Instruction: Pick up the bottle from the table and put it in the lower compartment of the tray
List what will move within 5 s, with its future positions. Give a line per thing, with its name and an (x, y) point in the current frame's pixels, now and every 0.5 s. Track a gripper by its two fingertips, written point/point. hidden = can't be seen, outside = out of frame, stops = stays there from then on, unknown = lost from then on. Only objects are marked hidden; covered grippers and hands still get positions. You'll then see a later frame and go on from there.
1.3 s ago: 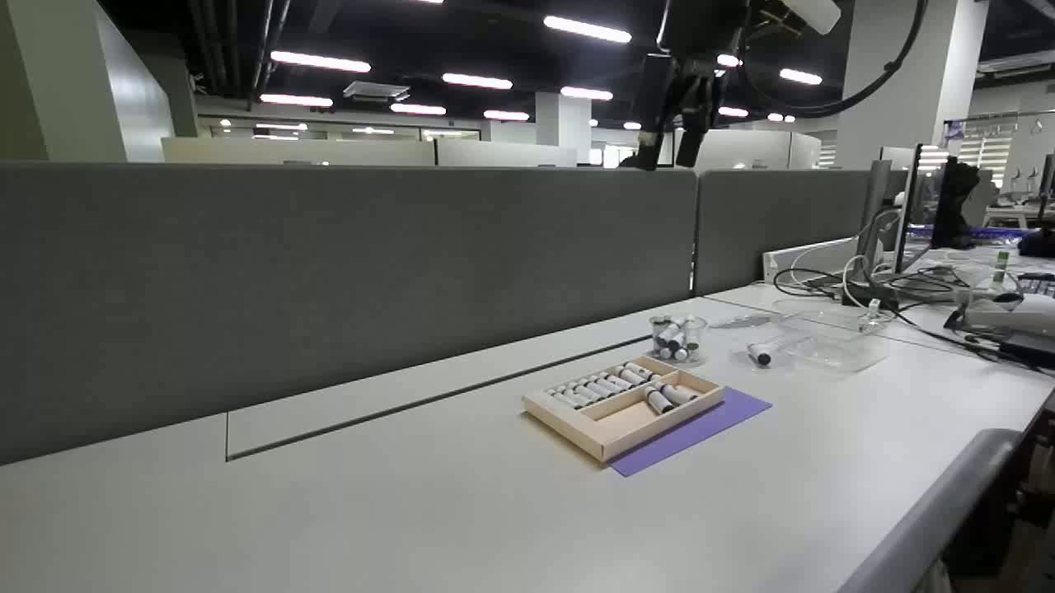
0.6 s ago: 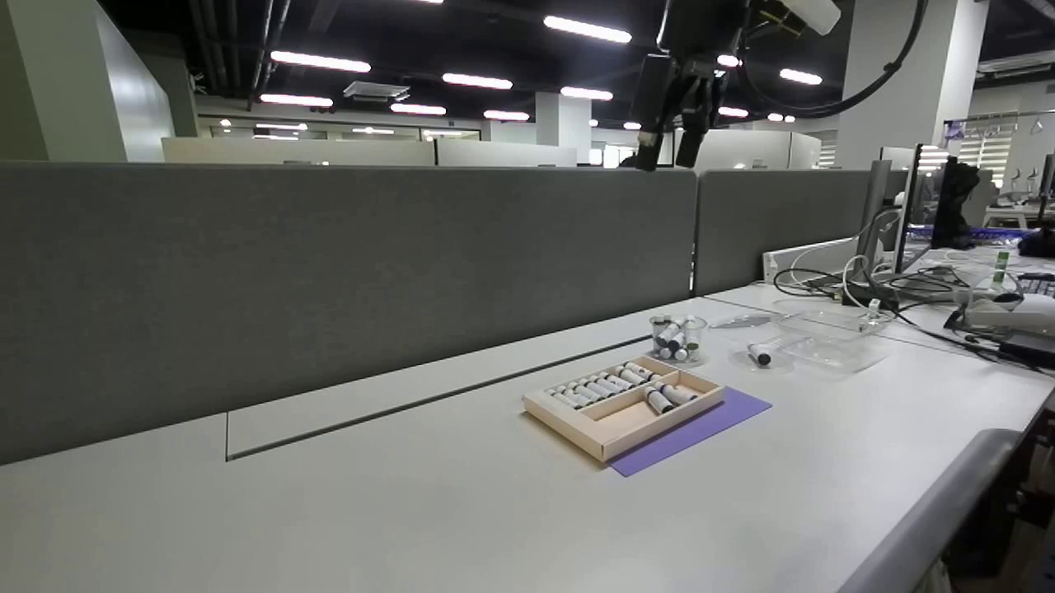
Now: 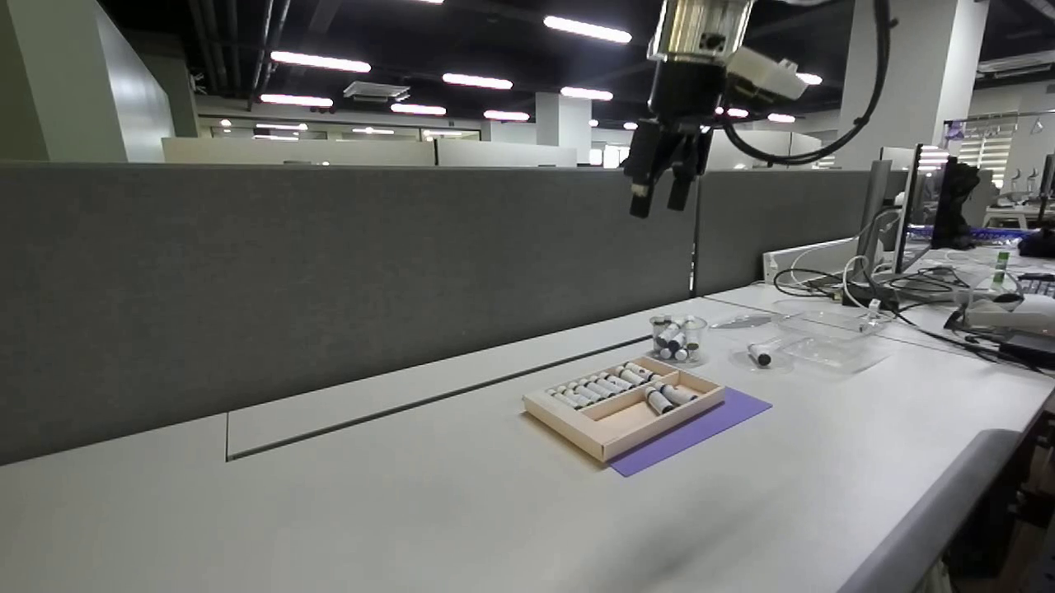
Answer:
gripper: (672, 209)/(639, 216) (667, 291)/(637, 303) (699, 302)/(669, 314) (757, 288)/(722, 298) (778, 292)/(740, 302) (779, 295)/(740, 305) (781, 314)/(741, 319) (760, 339)/(728, 341) (743, 343)/(732, 344) (768, 340)/(738, 341) (779, 344)/(738, 345)

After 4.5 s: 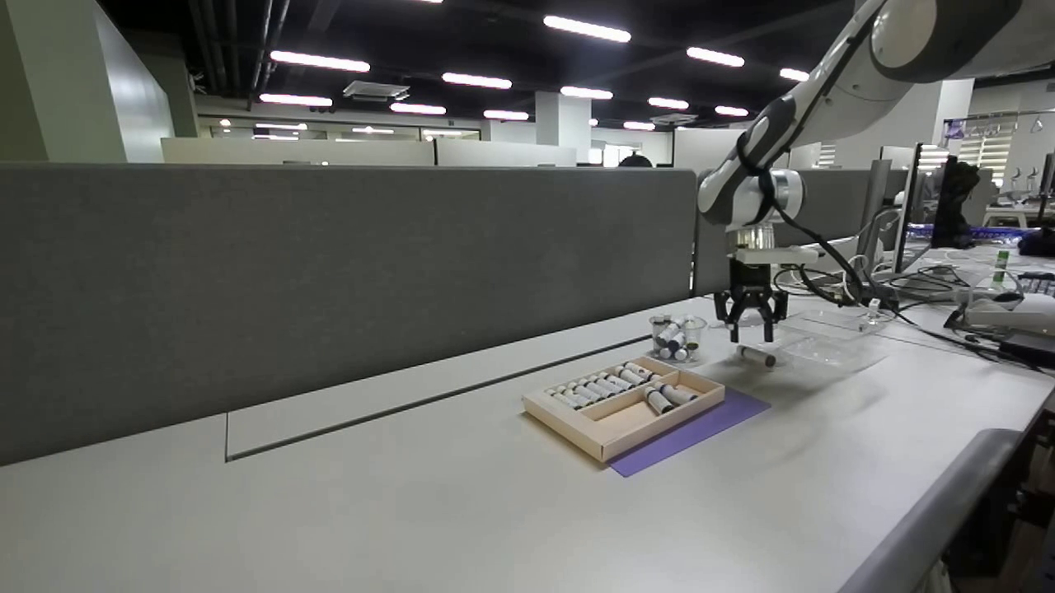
small white bottle with dark cap: (757, 354) (759, 354) (754, 353) (749, 347) (729, 350) (703, 358) (672, 388) (642, 408) (626, 395) (626, 400) (626, 404)
gripper: (766, 341)/(738, 342) (779, 343)/(738, 344) (767, 358)/(741, 359) (756, 356)/(747, 356) (737, 324)/(729, 324) (708, 365)/(702, 367) (671, 406)/(666, 409) (643, 413)/(638, 416) (628, 400)/(622, 402) (621, 392)/(614, 394) (625, 404)/(618, 405)

